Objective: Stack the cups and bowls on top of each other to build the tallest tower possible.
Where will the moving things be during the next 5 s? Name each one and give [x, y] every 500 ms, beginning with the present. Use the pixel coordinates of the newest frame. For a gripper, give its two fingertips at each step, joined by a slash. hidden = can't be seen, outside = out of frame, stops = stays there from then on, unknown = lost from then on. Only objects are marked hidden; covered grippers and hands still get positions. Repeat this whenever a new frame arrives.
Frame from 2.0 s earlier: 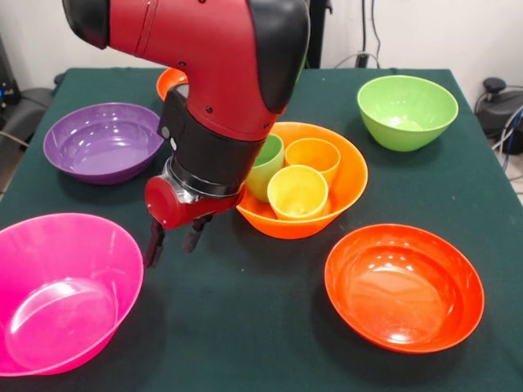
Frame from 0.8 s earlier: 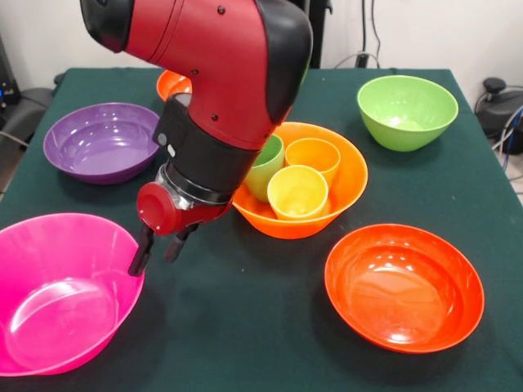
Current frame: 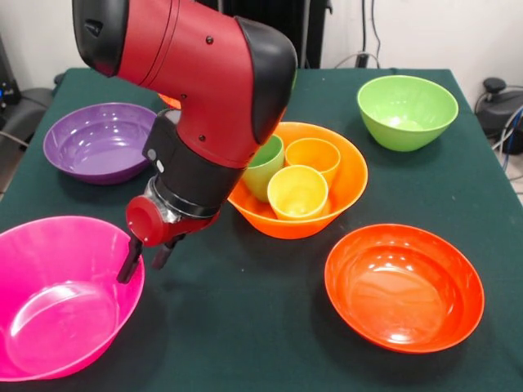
large pink bowl: [50, 299] [60, 318] [60, 320] [67, 327] [79, 334] [67, 322] [72, 312] [88, 299] [94, 291] [92, 272] [120, 244]
gripper: [157, 266]/[133, 276] [135, 279]/[135, 279] [137, 281]/[137, 281] [145, 283]/[145, 283] [145, 281]/[145, 281] [140, 273]/[140, 273] [144, 264]/[144, 264] [156, 240]/[156, 240] [165, 234]/[165, 234] [165, 221]/[165, 221] [190, 193]/[190, 193]

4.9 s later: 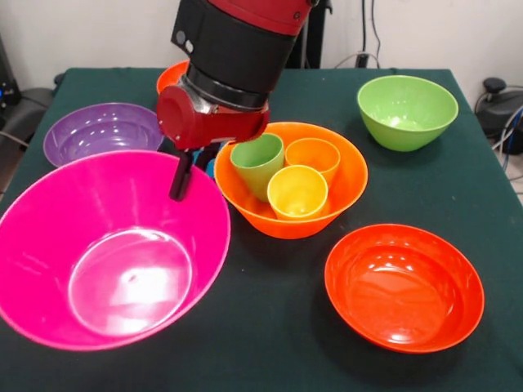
large pink bowl: [112, 250] [153, 222] [180, 199] [177, 173] [188, 134] [203, 108] [213, 93] [217, 84] [226, 78] [234, 82] [266, 96]
gripper: [188, 195]/[188, 195] [224, 166]/[224, 166] [243, 150]/[243, 150] [240, 125]/[240, 125] [250, 93]/[250, 93] [266, 73]/[266, 73] [273, 64]/[273, 64] [277, 58]/[277, 58] [288, 52]/[288, 52] [298, 58]/[298, 58] [332, 71]/[332, 71]

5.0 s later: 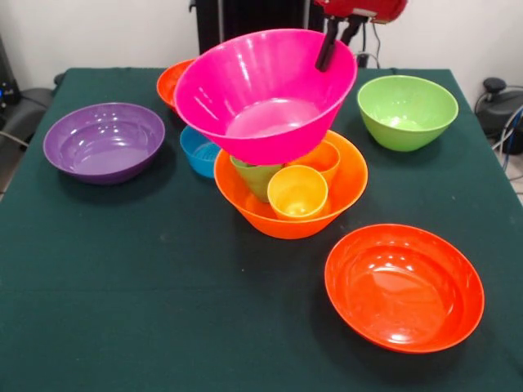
large pink bowl: [266, 96] [286, 92] [284, 91] [269, 94] [259, 98] [255, 98] [254, 99] [254, 100] [256, 100] [259, 102] [268, 105]
gripper: [329, 70]/[329, 70] [356, 69]/[356, 69] [353, 69]/[353, 69] [325, 73]/[325, 73] [319, 79]/[319, 79] [314, 79]/[314, 79] [315, 80]/[315, 80] [315, 80]/[315, 80] [317, 80]/[317, 80] [321, 82]/[321, 82] [335, 88]/[335, 88]

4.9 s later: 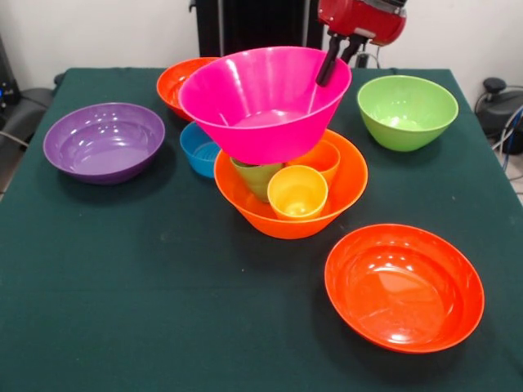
large pink bowl: [266, 105] [276, 109] [283, 113] [283, 118] [282, 121] [282, 122] [281, 122] [280, 122] [280, 122] [280, 122] [288, 117]
gripper: [332, 87]/[332, 87] [343, 91]/[343, 91] [344, 93]/[344, 93] [343, 100]/[343, 100] [339, 105]/[339, 105] [339, 105]/[339, 105] [342, 106]/[335, 105] [350, 107]/[328, 104] [351, 107]/[329, 104] [357, 109]/[334, 105] [372, 101]/[351, 98]

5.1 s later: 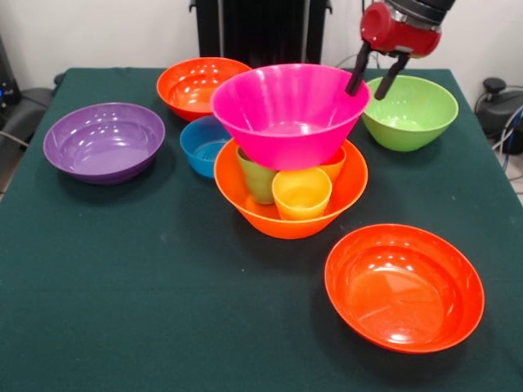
gripper: [379, 98]/[358, 95] [384, 87]/[363, 84] [385, 89]/[364, 85] [389, 91]/[367, 86] [403, 83]/[380, 77] [404, 88]/[379, 82] [400, 115]/[375, 109] [430, 133]/[405, 129] [462, 150]/[438, 149] [453, 168]/[429, 168] [439, 178]/[413, 179]

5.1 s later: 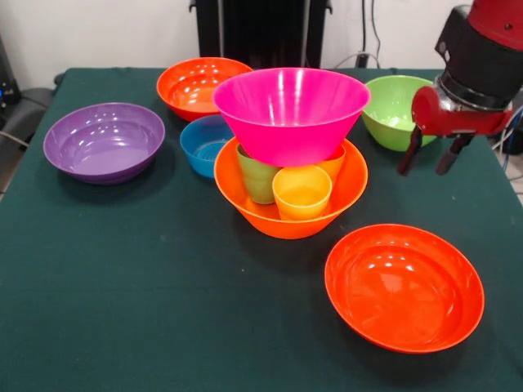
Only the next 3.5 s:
gripper: [439, 178]/[413, 179] [449, 140]/[418, 141] [478, 91]/[444, 91] [463, 56]/[425, 56] [411, 36]/[371, 35] [353, 51]/[312, 49] [318, 65]/[277, 64] [303, 73]/[263, 73]

